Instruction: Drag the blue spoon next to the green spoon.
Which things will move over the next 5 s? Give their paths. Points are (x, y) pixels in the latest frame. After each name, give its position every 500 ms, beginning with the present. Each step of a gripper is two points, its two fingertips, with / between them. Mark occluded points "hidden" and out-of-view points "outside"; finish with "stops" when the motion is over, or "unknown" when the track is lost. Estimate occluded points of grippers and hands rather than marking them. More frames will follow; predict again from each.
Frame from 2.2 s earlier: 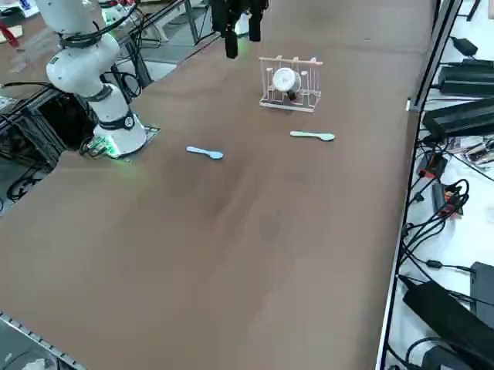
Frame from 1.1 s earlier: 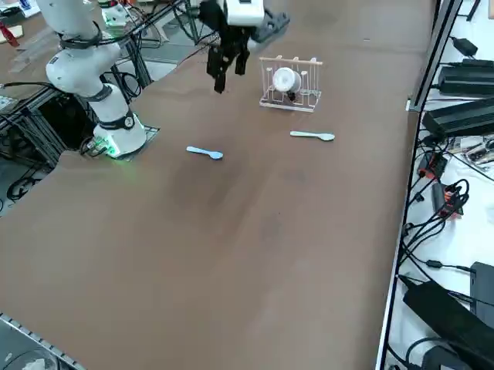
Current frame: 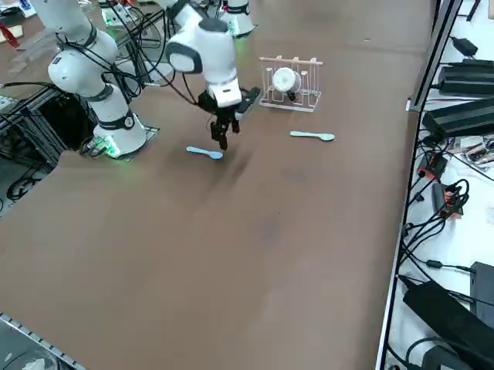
blue spoon: (206, 153) (206, 153) (206, 153) (206, 153) (206, 152) (208, 148) (209, 148) (209, 148) (222, 141) (240, 132) (257, 123)
gripper: (224, 150)/(236, 133) (212, 161)/(224, 146) (205, 162)/(217, 147) (203, 162)/(214, 148) (206, 159)/(213, 151) (209, 152)/(215, 146) (210, 152)/(214, 147) (211, 151)/(213, 149) (216, 150)/(217, 148) (233, 139)/(234, 138) (259, 125)/(260, 124)

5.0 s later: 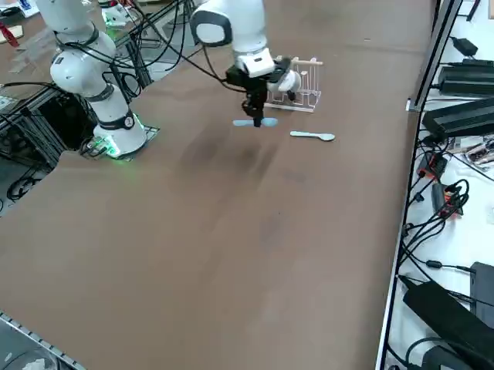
blue spoon: (257, 123) (287, 126) (299, 136) (307, 143) (308, 146) (308, 148) (308, 150) (308, 151) stops
gripper: (259, 125)/(260, 124) (289, 128)/(289, 127) (311, 133)/(311, 132) (308, 148)/(309, 147) (307, 152)/(307, 150) (310, 151)/(310, 150) (310, 153)/(311, 151) (311, 156)/(315, 145) (318, 141)/(325, 122) (294, 110)/(307, 89) (240, 79)/(262, 59)

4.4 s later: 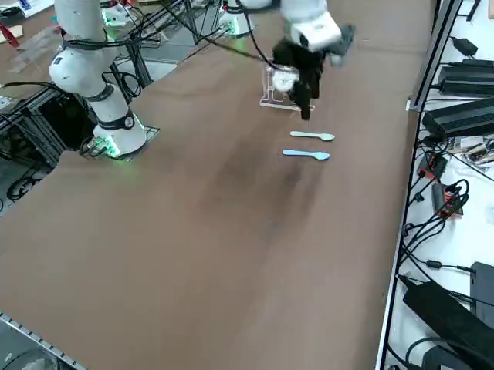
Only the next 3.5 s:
gripper: (305, 119)/(315, 98) (251, 86)/(272, 65) (222, 67)/(244, 47) (219, 73)/(240, 53) (216, 70)/(237, 51) (218, 74)/(238, 55) (218, 73)/(238, 54) (226, 66)/(246, 48)

